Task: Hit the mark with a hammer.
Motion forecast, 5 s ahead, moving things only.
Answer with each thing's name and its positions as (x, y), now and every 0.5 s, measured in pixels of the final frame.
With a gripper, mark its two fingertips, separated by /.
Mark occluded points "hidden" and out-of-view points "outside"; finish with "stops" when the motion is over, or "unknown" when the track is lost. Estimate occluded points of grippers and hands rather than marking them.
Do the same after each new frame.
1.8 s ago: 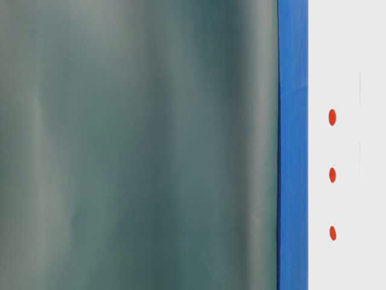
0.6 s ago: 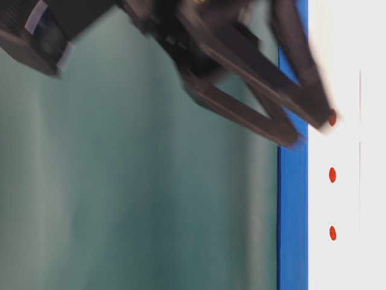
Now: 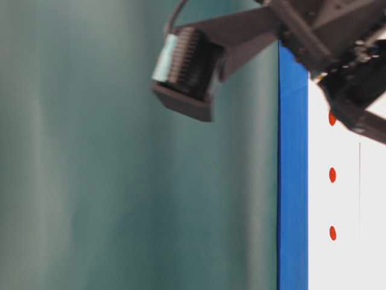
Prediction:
wooden mallet: hidden hidden hidden (348, 198) (240, 200) (221, 189) (177, 190) (139, 193) (132, 193) stops
robot's left gripper: outside outside outside outside outside outside outside outside outside outside (99, 265)/outside
robot's right gripper: outside outside outside (315, 187)/(313, 186) (224, 178)/(227, 177) (207, 169)/(208, 167) (169, 184)/(164, 184) (130, 193)/(120, 193) stops

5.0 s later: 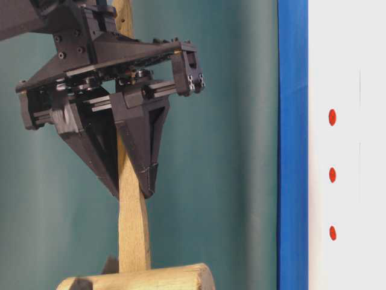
wooden mallet: (133, 192) (134, 192) (140, 195) (146, 196) (152, 196) (157, 196) (161, 192) (163, 182) (166, 172) (166, 152) (169, 149)
robot's left gripper: (99, 265)/outside (103, 254)/(82, 266) (103, 254)/(83, 266) (104, 254)/(86, 267) (103, 260)/(98, 278) (102, 264)/(99, 284) (95, 267)/(92, 287) (97, 265)/outside outside outside outside
robot's right gripper: (130, 192)/(119, 193) (131, 193)/(120, 194) (136, 192)/(116, 194) (159, 180)/(97, 184) (179, 166)/(157, 166) (186, 158)/(177, 161) (182, 159)/(181, 160) (181, 160)/(180, 160) (185, 127)/(185, 127) (190, 107)/(190, 107) (182, 115)/(182, 114)

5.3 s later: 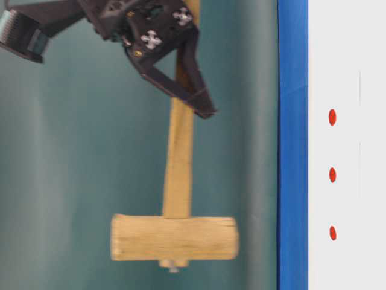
wooden mallet: (180, 150) (281, 151) (242, 130) (202, 110) (273, 90) (216, 80) (187, 48) (276, 35) (238, 48) (193, 76) (188, 147)
robot's right gripper: (196, 116)/(195, 115) (303, 109)/(301, 108) (226, 97)/(226, 96) (204, 67)/(203, 66) (310, 47)/(309, 46) (222, 40)/(221, 39) (186, 6)/(187, 6) outside outside (212, 21)/(212, 21) (206, 121)/(206, 121)

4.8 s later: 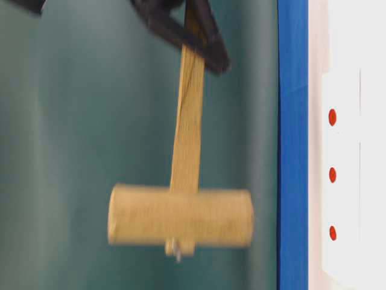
wooden mallet: (188, 130) (188, 170) (188, 187) (187, 187) (188, 187) (196, 186) (208, 188) (198, 189) (188, 190) (183, 190) (182, 190)
robot's left gripper: outside outside outside (142, 275)/outside (144, 254)/(143, 281) (152, 259)/(153, 276) (154, 259)/(155, 275) (164, 256)/(154, 267) (153, 252)/(111, 252) (152, 251)/(106, 249) (151, 250)/(105, 249)
robot's right gripper: (206, 76)/(206, 76) (206, 151)/(206, 151) (204, 152)/(204, 152) (204, 152)/(203, 152) (204, 152)/(204, 152) (205, 152)/(205, 152) (201, 157)/(196, 152) (200, 161)/(189, 152) (201, 162)/(185, 153) (211, 159)/(198, 156) (211, 157)/(207, 157)

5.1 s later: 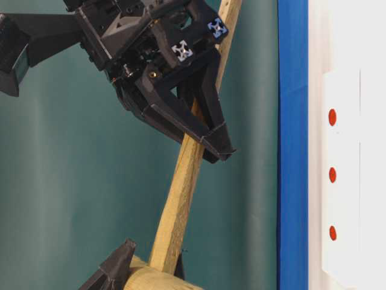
wooden mallet: (183, 190) (188, 190) (193, 161) (208, 148) (250, 169) hidden hidden hidden hidden hidden hidden
robot's left gripper: (151, 250)/(105, 249) (171, 250)/(89, 246) (179, 288)/(105, 288) outside outside outside outside outside outside outside outside
robot's right gripper: (211, 157)/(208, 157) (212, 157)/(209, 157) (209, 121)/(207, 121) (206, 94)/(205, 95) (276, 108)/(273, 109) (360, 126)/(353, 125) outside outside outside outside (314, 140)/(280, 134)

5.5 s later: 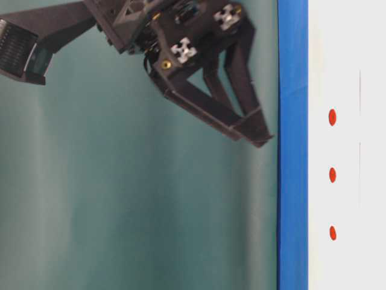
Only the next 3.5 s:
robot's right gripper: (248, 147)/(234, 130) (168, 81)/(171, 79) outside outside outside stops

